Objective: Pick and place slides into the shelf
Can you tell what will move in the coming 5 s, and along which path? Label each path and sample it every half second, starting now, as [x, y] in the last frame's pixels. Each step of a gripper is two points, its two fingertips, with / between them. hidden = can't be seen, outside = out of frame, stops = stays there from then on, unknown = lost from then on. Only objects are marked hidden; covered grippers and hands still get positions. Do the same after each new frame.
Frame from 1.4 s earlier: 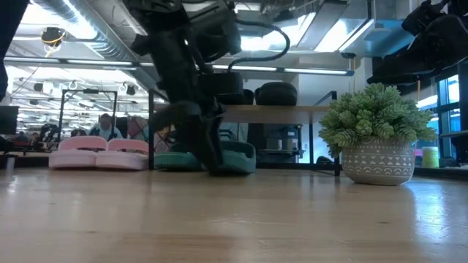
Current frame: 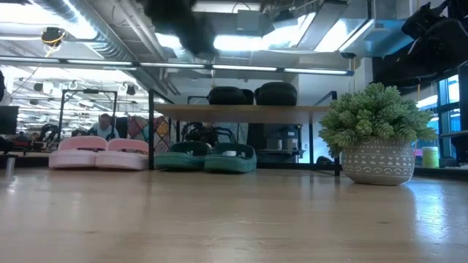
robot's left gripper: [216, 57]/[205, 47] [173, 20]/[161, 6] [152, 50]/[144, 40] [147, 73]/[143, 66] [143, 93]/[143, 92] [143, 93]/[143, 92] [143, 93]/[143, 92] [131, 89]/[133, 91] [115, 102]/[119, 106] [93, 123]/[96, 130] [88, 136]/[90, 145]
robot's right gripper: [375, 80]/[369, 86] [374, 79]/[369, 85] [373, 77]/[368, 83] [371, 72]/[366, 80] [371, 72]/[366, 80] [371, 71]/[366, 78] [371, 70]/[366, 78] [367, 58]/[362, 66] [366, 57]/[361, 65] [365, 50]/[360, 59] [365, 50]/[360, 58]

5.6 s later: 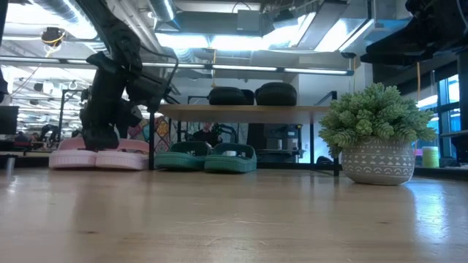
pink slide sandal: [78, 152] [78, 152] [78, 152] [77, 151] [79, 138] [82, 113] [91, 88] [143, 75] [230, 113] [250, 137] [254, 140]
robot's left gripper: [89, 141]/[90, 150] [91, 142]/[92, 151] [92, 142]/[93, 151] [92, 144]/[92, 144] [88, 130]/[88, 130] [91, 104]/[91, 104] [86, 98]/[86, 98] [178, 78]/[178, 78] [257, 112]/[257, 112] [264, 130]/[264, 130] [264, 127]/[265, 127]
robot's right gripper: [365, 52]/[360, 59] [365, 53]/[360, 60] [365, 53]/[360, 60] [365, 53]/[360, 60] [365, 53]/[360, 60] [365, 53]/[360, 60] [366, 53]/[360, 60] [366, 54]/[360, 61] [368, 63]/[362, 68] stops

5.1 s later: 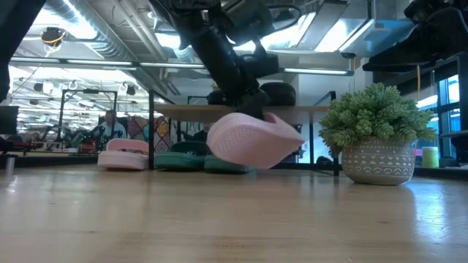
pink slide sandal: [254, 140] [256, 145] [265, 159] [265, 159] [265, 159] [266, 159] [270, 159] [278, 159] stops
robot's left gripper: [263, 127]/[264, 128] [262, 126]/[263, 128] [261, 125]/[264, 129] [241, 120]/[238, 119] [244, 136]/[234, 130] [249, 162]/[240, 162] [261, 175]/[256, 178] [276, 161]/[275, 166] [275, 157]/[275, 161] [276, 137]/[274, 138] [240, 62]/[236, 58]

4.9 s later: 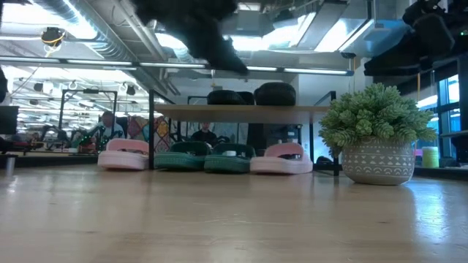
succulent in patterned pot: [378, 134] [378, 134] [378, 134] [378, 134] [378, 134] [378, 134] [378, 134] [378, 134] [381, 134] [392, 134] [407, 133]
robot's left gripper: [247, 75]/[243, 71] [206, 44]/[200, 38] [187, 50]/[178, 44] [191, 60]/[185, 55] [216, 87]/[215, 83] [271, 130]/[275, 128] [302, 148]/[309, 147] [312, 158]/[319, 158] [327, 153]/[334, 153] [344, 156]/[352, 156] [355, 154]/[364, 153]
robot's right gripper: [364, 67]/[364, 73] [365, 70]/[364, 75] [364, 59]/[362, 68] [363, 38]/[354, 51] [372, 47]/[366, 59] [398, 88]/[403, 92] [389, 94]/[398, 96] [388, 93]/[397, 96] [386, 93]/[395, 95] [386, 93]/[395, 95] [380, 90]/[389, 93]

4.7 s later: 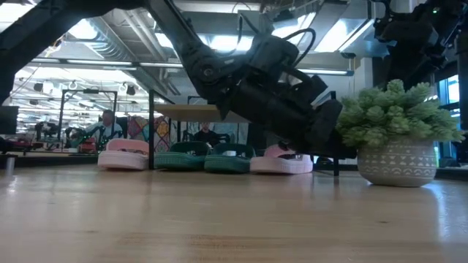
succulent in patterned pot: [398, 134] [413, 133] [423, 132] stops
robot's left gripper: [347, 156]/[356, 155] [363, 149]/[373, 147] [380, 144]/[390, 142] [363, 171]/[369, 169] [298, 140]/[298, 138] [230, 81]/[231, 78] [170, 92]/[174, 91] [149, 112]/[151, 113] [146, 116]/[148, 117] stops
robot's right gripper: [386, 93]/[395, 95] [372, 84]/[379, 90] [370, 83]/[377, 89] [370, 83]/[377, 89] [370, 83]/[376, 89] [364, 81]/[371, 84] [357, 77]/[364, 80] stops

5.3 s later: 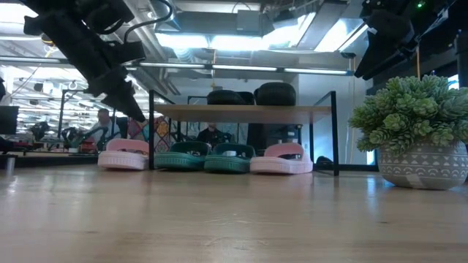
pink slide sandal: [124, 154] [124, 154] [124, 154] [124, 154] [123, 154] [121, 155] [118, 155] [112, 150] [107, 121] [137, 93] [167, 65]
robot's left gripper: [142, 117]/[144, 121] [127, 122]/[131, 131] [120, 131]/[124, 143] [123, 129]/[128, 140] [118, 134]/[125, 144] [120, 147]/[124, 159] [120, 148]/[121, 151] [116, 145]/[116, 145] [112, 116]/[112, 116] [123, 70]/[123, 70] [171, 43]/[171, 43]
robot's right gripper: [356, 76]/[363, 78] [356, 76]/[363, 78] [355, 76]/[363, 78] [352, 74]/[360, 77] [346, 68]/[355, 73] [346, 69]/[355, 73] [347, 69]/[355, 73] [347, 69]/[355, 73] [347, 69]/[355, 73] [347, 69]/[354, 72] [327, 38]/[325, 44]

